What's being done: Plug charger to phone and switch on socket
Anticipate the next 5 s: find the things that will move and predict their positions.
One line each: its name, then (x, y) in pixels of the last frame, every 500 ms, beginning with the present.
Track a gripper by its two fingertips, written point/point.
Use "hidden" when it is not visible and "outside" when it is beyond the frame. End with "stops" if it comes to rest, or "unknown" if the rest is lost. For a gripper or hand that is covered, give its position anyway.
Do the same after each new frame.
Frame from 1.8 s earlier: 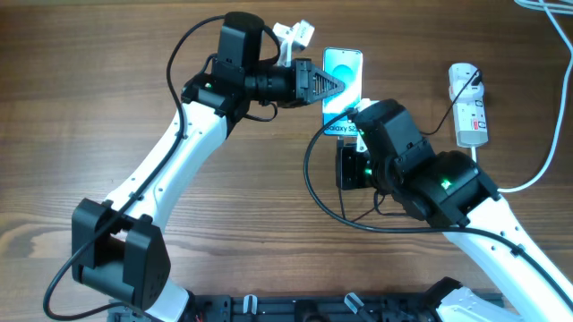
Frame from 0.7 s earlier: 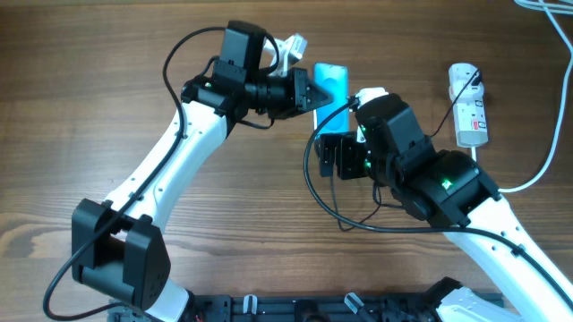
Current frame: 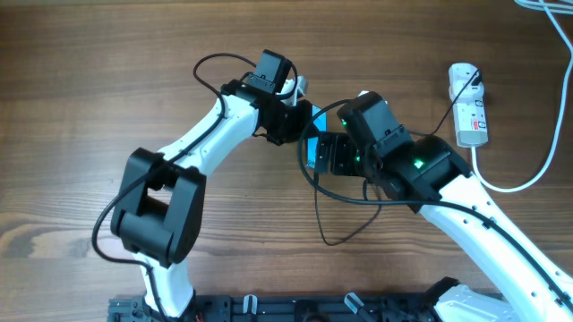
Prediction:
blue-screen Galaxy phone: (316, 137) (321, 137) (328, 145) (326, 149) (323, 150) stops
robot's left gripper: (317, 134)/(317, 134) (322, 132)/(322, 132) (329, 138)/(329, 138) (326, 144)/(328, 144) (319, 145)/(328, 144) (305, 147)/(332, 144) (257, 130)/(297, 122) (226, 107)/(271, 99) stops
robot's right gripper: (319, 148)/(366, 152) (326, 150)/(373, 157) (327, 151)/(374, 159) (327, 152)/(374, 160) (328, 152)/(375, 160) (329, 156)/(377, 163) (336, 162)/(384, 167) (470, 74)/(515, 102) (515, 75)/(555, 107) (516, 84)/(546, 118) (502, 95)/(531, 127)

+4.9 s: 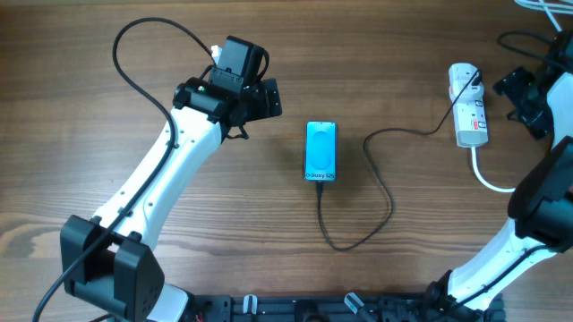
robot's right gripper: (504, 95)/(533, 127) (495, 100)/(525, 130) (488, 100)/(518, 128) (485, 98)/(515, 126) (483, 102)/(513, 130) (481, 101)/(510, 129) (481, 104)/(510, 131) (479, 104)/(508, 131) (470, 108)/(498, 135) (488, 98)/(520, 130) (440, 121)/(481, 142)

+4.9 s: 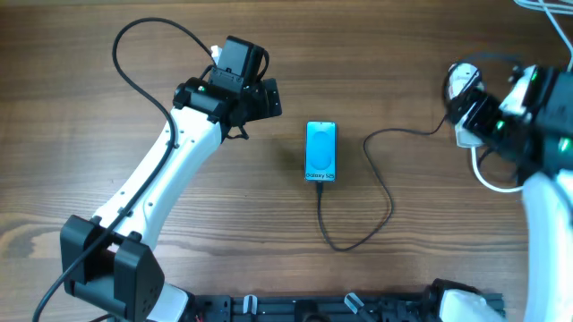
robot's left gripper: (226, 107)/(270, 99) (226, 107)/(270, 99) (226, 107)/(270, 99) (226, 107)/(270, 99) (226, 107)/(270, 99) (226, 107)/(270, 99) (226, 107)/(270, 99) (226, 107)/(270, 99) (226, 107)/(270, 99) (226, 107)/(270, 99) (219, 118)/(264, 112)
robot's right gripper: (449, 106)/(489, 130) (445, 161)/(482, 184) (441, 176)/(469, 208) (441, 168)/(484, 184) (409, 191)/(466, 167) (398, 175)/(447, 161) (413, 164)/(462, 161) stops

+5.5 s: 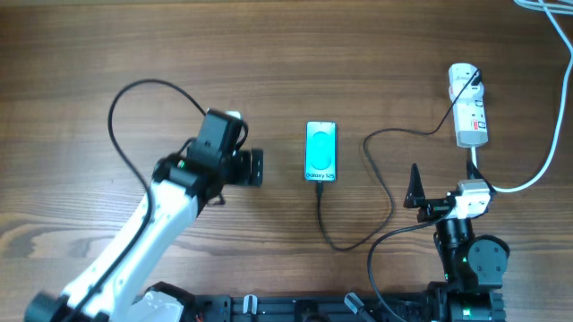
robot's left gripper: (213, 158)/(257, 161) (194, 177)/(235, 183) (192, 179)/(234, 189) (162, 163)/(209, 170) (153, 171)/(199, 170) (148, 171)/(196, 170) stops

